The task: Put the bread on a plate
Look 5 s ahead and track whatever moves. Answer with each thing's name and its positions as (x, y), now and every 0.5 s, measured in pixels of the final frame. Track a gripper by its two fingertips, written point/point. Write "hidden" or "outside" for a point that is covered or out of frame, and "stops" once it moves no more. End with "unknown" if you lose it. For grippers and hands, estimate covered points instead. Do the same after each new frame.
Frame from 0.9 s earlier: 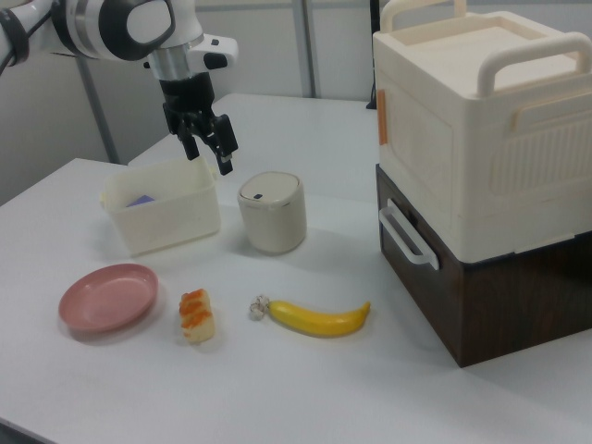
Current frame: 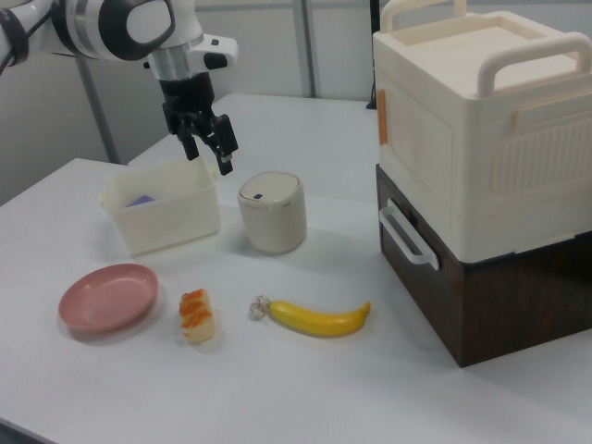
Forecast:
toasted bread roll: (197, 315) (197, 315) (197, 315) (197, 315) (198, 315) (201, 315) (203, 313) (184, 298) (157, 280) (115, 280) (94, 288)
gripper: (227, 173)/(196, 160) (224, 173)/(194, 159) (207, 209)/(172, 207) (192, 257)/(151, 262) (205, 286)/(166, 298) (205, 292)/(185, 298) (198, 294)/(197, 294) (188, 273)/(187, 273) (156, 253)/(155, 253) (113, 244)/(112, 244) (113, 253)/(90, 254)

